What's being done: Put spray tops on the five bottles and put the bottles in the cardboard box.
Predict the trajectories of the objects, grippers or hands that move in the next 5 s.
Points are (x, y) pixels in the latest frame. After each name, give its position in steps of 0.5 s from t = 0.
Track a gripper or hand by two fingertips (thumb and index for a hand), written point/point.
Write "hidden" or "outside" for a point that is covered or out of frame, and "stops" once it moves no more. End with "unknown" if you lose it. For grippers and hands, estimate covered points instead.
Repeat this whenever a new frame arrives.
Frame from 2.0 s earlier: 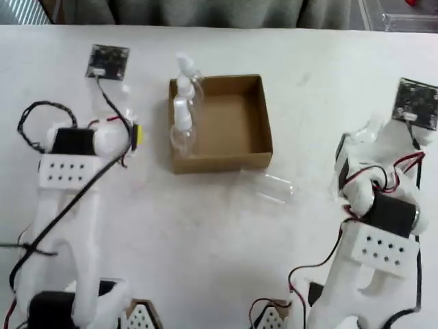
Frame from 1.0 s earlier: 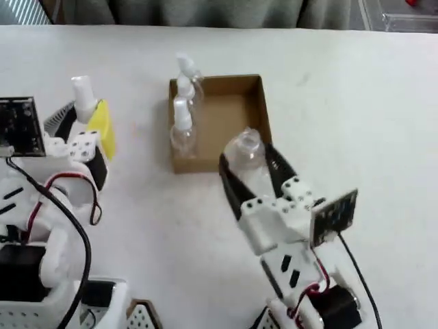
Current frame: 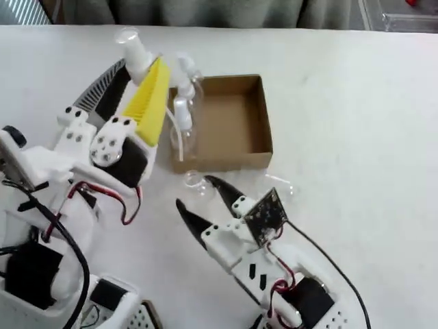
white spray top: (146, 73) (159, 95) (171, 107) (179, 121) (191, 138) (202, 152) (203, 162) (202, 162) (228, 144) (243, 121) (227, 116)
clear plastic bottle: (201, 193) (202, 196) (203, 197) (205, 193) (208, 191) (210, 193) (211, 195) (213, 189) (230, 175) (239, 155) (223, 151)
left gripper: (125, 59)/(161, 57) (139, 80)/(172, 78) (153, 94)/(184, 95) (164, 114)/(192, 115) (178, 133)/(203, 135) (192, 146)/(216, 152) (197, 161)/(226, 174) (183, 168)/(220, 188) (164, 169)/(201, 185) (172, 177)/(195, 187) (185, 183)/(189, 186)
right gripper: (177, 199)/(205, 175) (179, 200)/(207, 177) (180, 201)/(207, 178) (183, 198)/(211, 176) (186, 196)/(214, 174) (189, 199)/(218, 177) (191, 200)/(220, 178) (191, 196)/(219, 171) (210, 178)/(243, 155) (218, 144)/(258, 134) (202, 142)/(238, 128)

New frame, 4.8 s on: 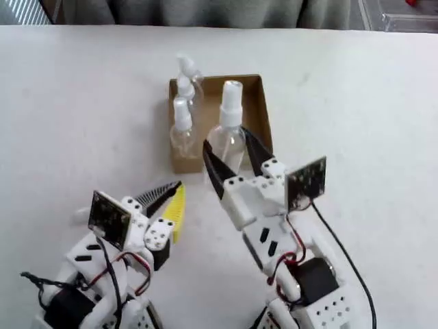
white spray top: (231, 114) (221, 119) (212, 124) (221, 122) (244, 116) (266, 110) (268, 94) (265, 75) (261, 65) (259, 66) (253, 66)
clear plastic bottle: (226, 150) (218, 154) (210, 157) (217, 151) (235, 139) (253, 127) (254, 112) (251, 96) (249, 88) (247, 89) (244, 89)
left gripper: (181, 182)/(184, 184) (192, 186)/(195, 189) (203, 191)/(207, 194) (185, 188)/(189, 191) (149, 181)/(153, 182) (113, 174)/(116, 174) (104, 172)/(108, 172) stops
right gripper: (205, 140)/(242, 126) (196, 146)/(232, 131) (188, 151)/(223, 136) (197, 144)/(233, 132) (219, 128)/(255, 122) (240, 112)/(278, 112) (243, 96)/(278, 97) (242, 82)/(272, 82) (238, 70)/(269, 73) (237, 75)/(266, 75) (232, 78)/(262, 75)

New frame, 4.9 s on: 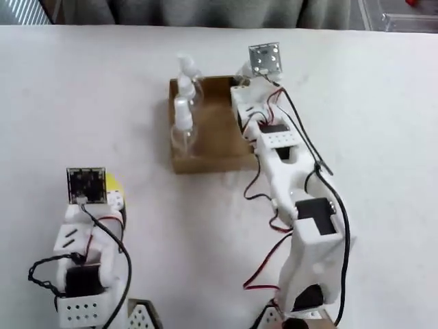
right gripper: (232, 78)/(262, 75) (230, 79)/(261, 76) (231, 82)/(266, 78) (232, 87)/(276, 82) (233, 88)/(283, 83) (233, 88)/(291, 84) (231, 88)/(290, 84) (232, 89)/(291, 85) (235, 91)/(297, 87) (243, 104)/(301, 98) (260, 129)/(296, 126)
human hand: (272, 328)/(283, 323) (277, 328)/(287, 325) (271, 327)/(283, 321) (258, 325)/(272, 311) (263, 327)/(271, 310) (270, 327)/(275, 312) (269, 327)/(275, 313) (280, 328)/(291, 323) outside outside outside

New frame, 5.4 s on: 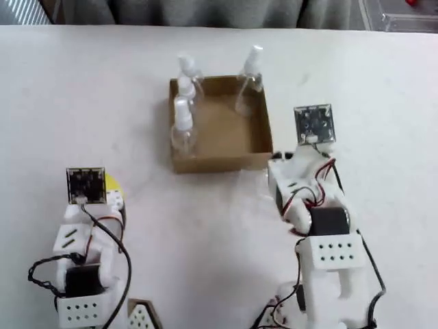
clear plastic bottle: (268, 186) (268, 186) (268, 186) (268, 186) (268, 186) hidden hidden (266, 182) (266, 198) (264, 208) (264, 208)
right gripper: (276, 153)/(289, 152) (268, 160)/(285, 158) (260, 167)/(280, 164) (253, 173)/(276, 167) (250, 183)/(274, 168) (240, 175)/(267, 167) (229, 173)/(260, 166) (226, 173)/(259, 166) (246, 187)/(273, 176) (271, 188)/(294, 180) (276, 181)/(303, 180)

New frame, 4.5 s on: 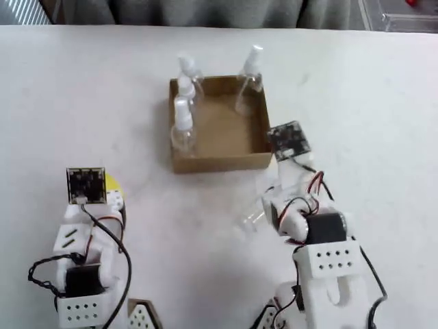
clear plastic bottle: (264, 208) (264, 208) (264, 209) (263, 209) (263, 208) (267, 210) (272, 213) hidden hidden hidden hidden
right gripper: (271, 188)/(294, 180) (276, 181)/(303, 180) (277, 181)/(307, 185) (275, 184)/(306, 191) (273, 180)/(303, 192) (270, 186)/(299, 196) (290, 182)/(320, 183) (324, 174)/(353, 169) (336, 183)/(365, 179) (334, 185)/(364, 181) (331, 189)/(362, 185)

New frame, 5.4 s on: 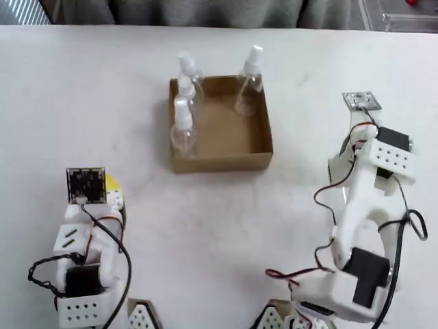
clear plastic bottle: (355, 193) (348, 197) (346, 198) (342, 197) (350, 193) (346, 203) (331, 212) (325, 178) (323, 153) (318, 143) (309, 137)
right gripper: (333, 188)/(367, 188) (327, 188)/(360, 191) (326, 187)/(357, 192) (326, 188)/(357, 192) (331, 189)/(365, 190) (324, 195)/(361, 195) (307, 198)/(347, 199) (304, 167)/(343, 167) (308, 139)/(343, 141) (302, 128)/(337, 131) (291, 124)/(328, 125)

